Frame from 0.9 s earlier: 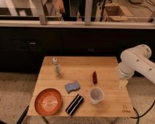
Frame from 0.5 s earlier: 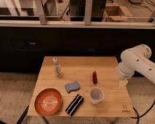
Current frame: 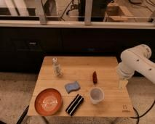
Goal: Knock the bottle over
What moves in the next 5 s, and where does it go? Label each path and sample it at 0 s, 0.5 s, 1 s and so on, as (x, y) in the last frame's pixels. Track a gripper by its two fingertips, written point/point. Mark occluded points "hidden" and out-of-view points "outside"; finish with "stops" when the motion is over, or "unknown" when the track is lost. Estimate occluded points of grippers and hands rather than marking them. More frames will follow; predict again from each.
robot's right gripper: (120, 90)/(115, 73) (120, 90)/(115, 73) (118, 89)/(113, 72) (108, 83)/(102, 67) (100, 81)/(94, 65) (94, 79)/(87, 64) (91, 76)/(84, 63) (88, 75)/(80, 62) (84, 74)/(76, 61) (81, 73)/(73, 60) (77, 71)/(71, 62)

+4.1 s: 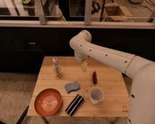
robot's right gripper: (84, 73)/(76, 61) (80, 73)/(72, 60) (77, 71)/(71, 62) (76, 72)/(68, 60) (73, 69)/(68, 63) (67, 66)/(67, 65) (64, 66)/(63, 65) (62, 66)/(61, 65) (59, 67)/(58, 66) (57, 68)/(56, 67) (56, 69)/(55, 68)

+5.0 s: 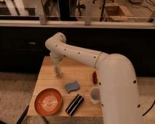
robot's right gripper: (56, 69)/(55, 68) (56, 69)/(55, 68) (56, 70)/(55, 69) (56, 71)/(55, 70) (57, 71)/(55, 70) (57, 71)/(56, 70) (57, 71)/(56, 70) (58, 71)/(57, 70) (59, 71)/(58, 70) (60, 70)/(58, 70) (61, 70)/(60, 69)

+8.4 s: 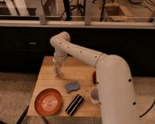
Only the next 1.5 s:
robot's right gripper: (60, 69)/(58, 69) (62, 68)/(61, 68) (62, 67)/(61, 66) (63, 65)/(62, 64)

